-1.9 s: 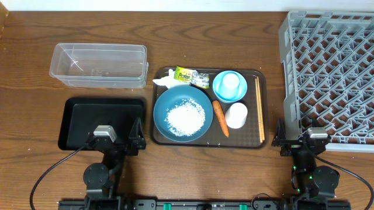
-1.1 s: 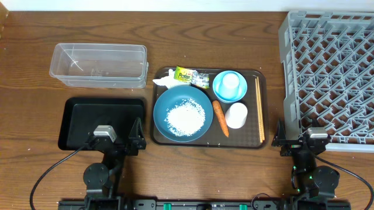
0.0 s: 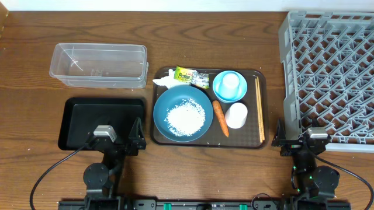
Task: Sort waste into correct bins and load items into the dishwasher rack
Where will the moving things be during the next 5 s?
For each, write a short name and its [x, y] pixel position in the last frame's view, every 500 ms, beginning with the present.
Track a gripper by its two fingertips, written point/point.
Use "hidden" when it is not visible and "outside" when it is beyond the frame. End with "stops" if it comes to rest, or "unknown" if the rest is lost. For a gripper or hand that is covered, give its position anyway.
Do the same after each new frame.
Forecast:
robot's left gripper: [111, 119]/[138, 119] [111, 119]/[138, 119] [111, 119]/[138, 119] [121, 120]/[144, 120] [122, 120]/[145, 120] [130, 122]/[150, 123] [140, 114]/[162, 110] [183, 113]/[208, 125] [186, 122]/[213, 131] [195, 114]/[222, 122] [199, 118]/[224, 131]

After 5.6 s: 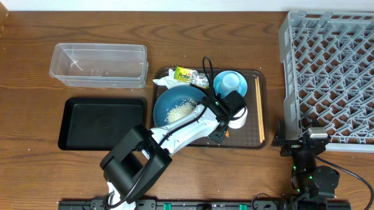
dark blue plate: [183, 114] [183, 114] [181, 114] [179, 114] [179, 111] [169, 103] [142, 98] [130, 102] [126, 105] [125, 107] [122, 109]
white rice: [186, 118] [186, 118] [184, 118] [182, 118] [181, 116] [168, 110] [141, 114] [129, 118] [123, 119] [117, 124] [115, 129]
robot's left gripper: [196, 123]/[214, 134] [197, 127]/[209, 134] [200, 129]/[206, 132] [202, 129]/[203, 130] [205, 124]/[206, 125] [195, 109]/[195, 110] [167, 94]/[167, 94] [151, 92]/[151, 92] [144, 89]/[144, 89] [128, 88]/[128, 88] [116, 93]/[116, 93]

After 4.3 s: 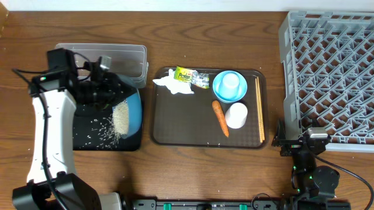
dark blue plate: [125, 106] [125, 110] [117, 107] [108, 108] [101, 109] [99, 110] [100, 113] [95, 115] [96, 113] [130, 112] [166, 109]
white rice: [119, 121] [115, 128] [116, 129] stops
robot's left gripper: [133, 90]/[133, 90] [124, 93]/[124, 93] [110, 90]/[110, 90] [95, 93]/[95, 93] [93, 94]/[93, 93] [94, 97]/[94, 96] [93, 98]/[93, 97] [104, 107]/[104, 107] [113, 108]/[113, 108] [154, 113]/[155, 113] [198, 116]/[199, 116]

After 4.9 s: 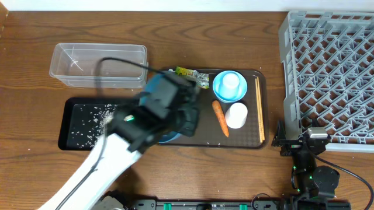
dark blue plate: [165, 108] [170, 112] [175, 116] stops
robot's left gripper: [192, 114]/[193, 115] [206, 122]/[207, 122] [203, 125]/[206, 126] [198, 119]/[213, 126] [198, 104]/[225, 115] [168, 97]/[198, 100] [110, 103]/[140, 92] [101, 106]/[130, 93] stops
robot's right gripper: [280, 119]/[312, 119] [280, 119]/[312, 119] [280, 119]/[312, 119] [280, 119]/[312, 119] [280, 119]/[312, 119] [280, 119]/[312, 119] [280, 117]/[313, 117] [282, 121]/[304, 110] [270, 109]/[291, 96] [233, 86]/[261, 79] [225, 86]/[255, 79]

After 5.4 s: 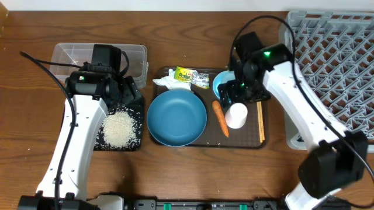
pale pink cup: [236, 116] [236, 116] [236, 116] [236, 116] [238, 113] [249, 100] [316, 73] [369, 74] [361, 97] [355, 99] [355, 99]
robot's right gripper: [221, 105]/[249, 101] [226, 114]/[254, 111] [225, 113]/[251, 110] [226, 113]/[248, 111] [228, 113]/[245, 112] [238, 101]/[256, 101] [326, 65]/[345, 74] outside [361, 75]/outside [324, 48]/[344, 66] [230, 64]/[257, 65]

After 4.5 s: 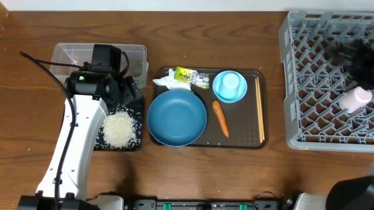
light blue cup: [230, 85] [230, 85] [230, 85] [230, 85] [230, 85] [229, 85] [228, 85] [228, 85] [228, 85] [239, 76] [299, 49]
robot's right gripper: [324, 48]/[344, 66] [230, 64]/[257, 65] [219, 78]/[245, 78] [221, 82]/[241, 82] [221, 83]/[242, 83] [222, 83]/[241, 84] [217, 84]/[237, 84] [218, 84]/[237, 83] [219, 84]/[236, 84] [226, 83]/[242, 83] [311, 36]/[331, 42]

